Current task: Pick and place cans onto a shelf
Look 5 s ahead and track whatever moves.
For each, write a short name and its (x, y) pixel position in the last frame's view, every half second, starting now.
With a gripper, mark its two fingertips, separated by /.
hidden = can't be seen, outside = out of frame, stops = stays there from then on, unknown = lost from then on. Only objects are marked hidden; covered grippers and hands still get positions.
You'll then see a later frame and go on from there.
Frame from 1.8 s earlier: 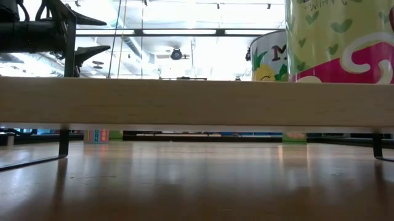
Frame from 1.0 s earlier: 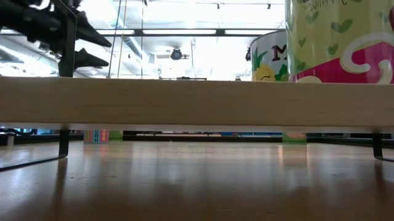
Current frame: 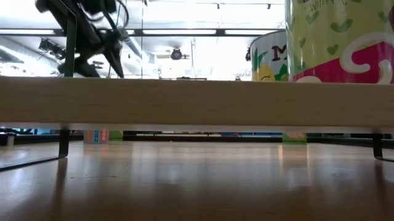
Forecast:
pink striped corn can: (96, 128) (96, 128) (96, 128) (96, 128) hidden hidden hidden hidden hidden (212, 131) (211, 131)
left gripper: (105, 85)/(123, 78) (92, 112)/(122, 109) (88, 125)/(109, 123) (95, 129)/(111, 127) (130, 121)/(145, 118) (165, 113)/(180, 109) (217, 115)/(229, 110) (224, 120)/(235, 115) (221, 131)/(220, 127) (219, 140)/(207, 135) (218, 138)/(206, 134)

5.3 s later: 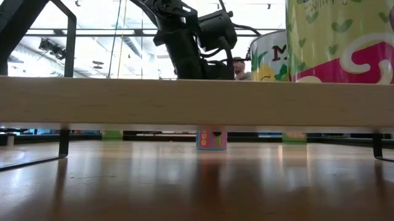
pink striped corn can: (211, 131) (211, 131) (211, 131) (211, 131) (211, 131) (211, 131) (211, 131) (226, 92) hidden hidden hidden
left gripper: (217, 136)/(206, 133) (193, 103)/(188, 97) (149, 80)/(148, 72) (114, 79)/(113, 71) (108, 83)/(107, 75) (101, 88)/(100, 80) (97, 85)/(98, 77) (99, 79)/(99, 71) (131, 63)/(139, 54) (145, 58)/(156, 48) (142, 60)/(152, 49)
right gripper: outside (275, 10)/(277, 2) (245, 35)/(246, 23) (222, 78)/(224, 71) (214, 99)/(217, 98) (210, 114)/(213, 115) (210, 123)/(214, 125) (226, 81)/(224, 81) outside outside outside

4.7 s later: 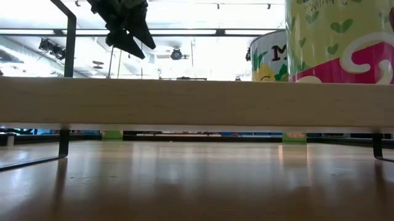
green oranges can: (294, 128) (294, 128) (294, 128) (294, 128) (294, 128) (294, 128) (294, 128) (295, 128) (294, 128) (270, 99) (242, 62)
left gripper: (144, 59)/(155, 49) (140, 60)/(150, 49) (140, 60)/(150, 49) (140, 60)/(150, 49) (141, 60)/(151, 49) (144, 57)/(154, 45) (151, 52)/(163, 37) (150, 53)/(163, 39) (149, 54)/(162, 42) (146, 56)/(158, 44) (142, 59)/(152, 46)
right gripper: outside outside outside outside outside outside (293, 75)/(322, 75) (284, 110)/(314, 110) (282, 121)/(307, 121) (259, 91)/(286, 94) (231, 52)/(261, 59)

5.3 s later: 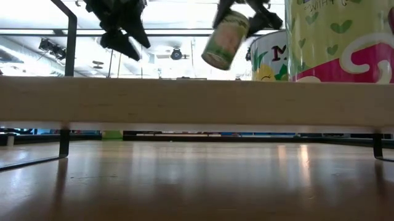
green oranges can: (225, 41) (193, 21) (199, 40) (199, 44) (198, 46) stops
left gripper: (139, 61)/(149, 47) (124, 57)/(131, 42) (125, 55)/(132, 41) (125, 55)/(132, 41) (125, 55)/(132, 41) (125, 55)/(132, 41) (125, 55)/(132, 41) (124, 56)/(132, 41) (124, 56)/(132, 41) (123, 57)/(131, 43) (116, 65)/(129, 57)
right gripper: (214, 28)/(246, 37) (175, 6)/(216, 20) (171, 33)/(228, 37) (170, 41)/(228, 45) (176, 33)/(224, 37) (182, 25)/(220, 29) (197, 31)/(223, 36) (218, 46)/(233, 52) (220, 53)/(232, 59) (219, 53)/(230, 58) (219, 34)/(230, 39)

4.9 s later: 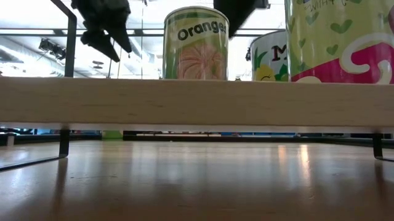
left gripper: (118, 61)/(130, 52) (107, 78)/(124, 77) (98, 103)/(126, 103) (100, 121)/(127, 121) (105, 127)/(126, 127) (119, 112)/(141, 109) outside outside outside outside outside

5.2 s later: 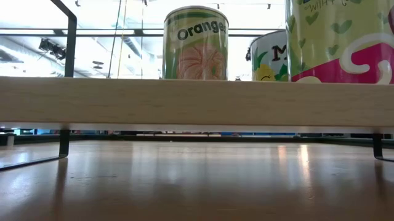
green oranges can: hidden (195, 0) (188, 12) (185, 19) (189, 19) (193, 19) stops

